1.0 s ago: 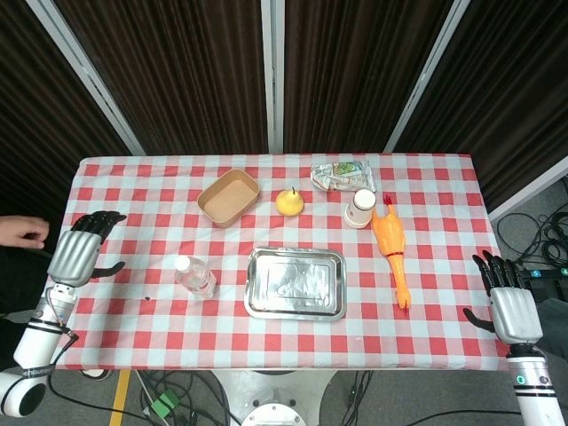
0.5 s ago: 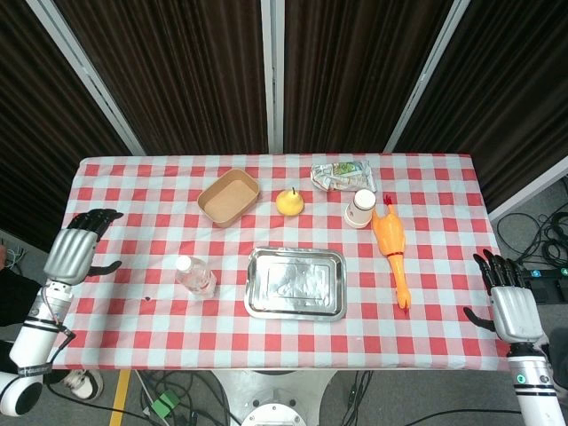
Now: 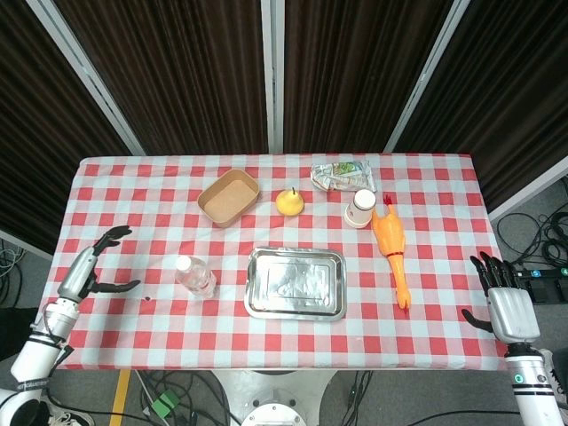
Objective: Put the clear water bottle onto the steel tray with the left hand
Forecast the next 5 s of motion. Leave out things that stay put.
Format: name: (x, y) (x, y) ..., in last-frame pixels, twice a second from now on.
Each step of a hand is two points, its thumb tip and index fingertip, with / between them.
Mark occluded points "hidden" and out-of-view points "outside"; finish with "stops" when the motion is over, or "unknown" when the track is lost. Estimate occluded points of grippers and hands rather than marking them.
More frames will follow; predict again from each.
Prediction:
clear water bottle: (195, 277) (195, 277) (195, 277) (197, 275) (205, 251) (221, 214) (220, 224) (227, 222) (221, 209) (244, 227) (237, 225)
left robot hand: (140, 281)/(132, 231) (178, 297)/(172, 243) (198, 298)/(199, 249) (206, 291)/(209, 260) (218, 261)/(217, 236) (236, 226)/(232, 196) (235, 235)/(232, 207) (241, 232)/(238, 202) (235, 221)/(232, 192) (255, 239)/(255, 209) (250, 236)/(248, 206)

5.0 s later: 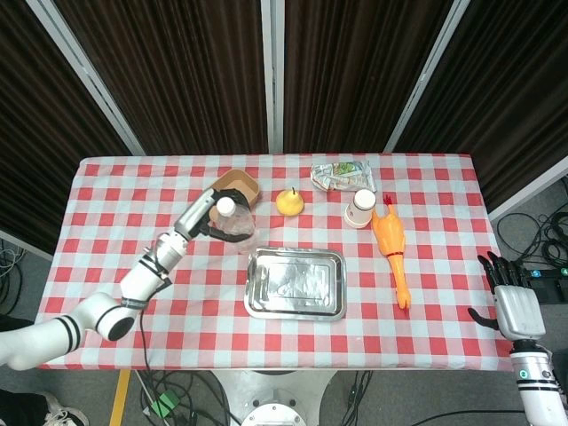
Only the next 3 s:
clear water bottle: (237, 225) (273, 254) (278, 269) stops
left robot hand: (250, 236)/(248, 206) (286, 264)/(287, 236) (289, 280)/(291, 250) (289, 284)/(294, 256) (287, 272)/(296, 216) (256, 235)/(260, 171) (160, 193)/(149, 142)

